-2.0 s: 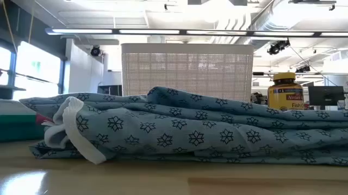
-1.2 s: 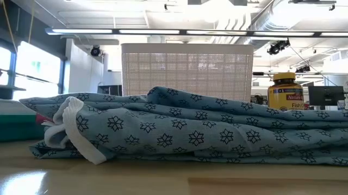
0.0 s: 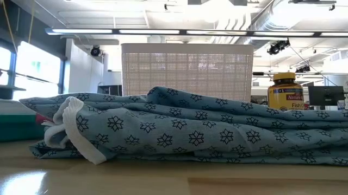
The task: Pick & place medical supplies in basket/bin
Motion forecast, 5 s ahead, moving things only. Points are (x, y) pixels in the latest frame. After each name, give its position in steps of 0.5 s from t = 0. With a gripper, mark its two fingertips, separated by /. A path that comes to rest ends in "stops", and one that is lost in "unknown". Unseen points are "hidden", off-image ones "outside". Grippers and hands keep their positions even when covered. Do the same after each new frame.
robot's right gripper: outside outside outside outside outside outside (256, 12)/(256, 12) outside (279, 12)/(279, 13) (283, 53)/(281, 58) (280, 72)/(281, 75)

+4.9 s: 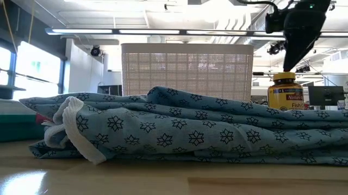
yellow fish oil bottle: (285, 96) (285, 96) (288, 96) (290, 84) (277, 33) (232, 4) hidden hidden hidden hidden hidden
robot's right gripper: (284, 70)/(284, 74) (279, 84)/(281, 87) (277, 84)/(280, 87) (287, 78)/(290, 82) (275, 5)/(280, 14) outside (166, 41)/(173, 45) (154, 79)/(163, 80) (151, 77)/(159, 80) (153, 80)/(164, 83) (155, 79)/(165, 85)

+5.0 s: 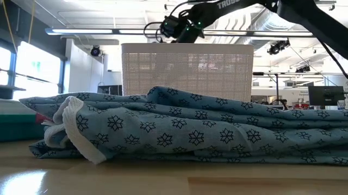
robot's right gripper: (155, 79)/(165, 85) (156, 99)/(162, 103) (153, 93)/(156, 94) (154, 84)/(154, 84) (163, 21)/(163, 21) (201, 6)/(201, 6) outside/(230, 2) outside outside outside outside

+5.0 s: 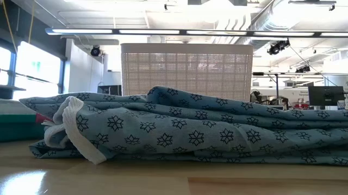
robot's right gripper: outside outside outside outside outside outside outside outside (177, 1)/(186, 11) (176, 60)/(186, 62) (173, 86)/(184, 88)

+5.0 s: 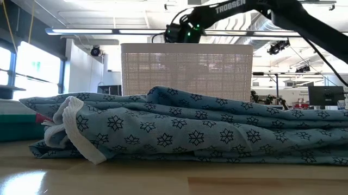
robot's right gripper: (173, 86)/(184, 88) (170, 92)/(180, 94) (170, 91)/(179, 93) (168, 90)/(177, 93) (165, 89)/(177, 93) (171, 72)/(184, 79) (169, 97)/(180, 102) (170, 102)/(179, 105) (167, 98)/(177, 100) (166, 98)/(175, 101) (169, 88)/(178, 92)

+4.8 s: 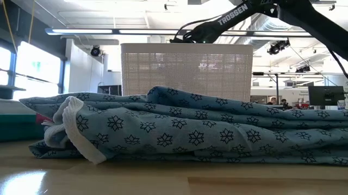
robot's left gripper: outside outside outside (56, 13)/(62, 8) (62, 14)/(63, 14) (55, 35)/(70, 34) (51, 71)/(74, 70) (55, 86)/(74, 81) (44, 103)/(63, 98) (46, 109)/(65, 105) (60, 106)/(61, 106)
robot's right gripper: (168, 99)/(177, 103) (171, 61)/(179, 67) (172, 22)/(179, 32) outside/(168, 10) outside outside outside outside outside outside outside

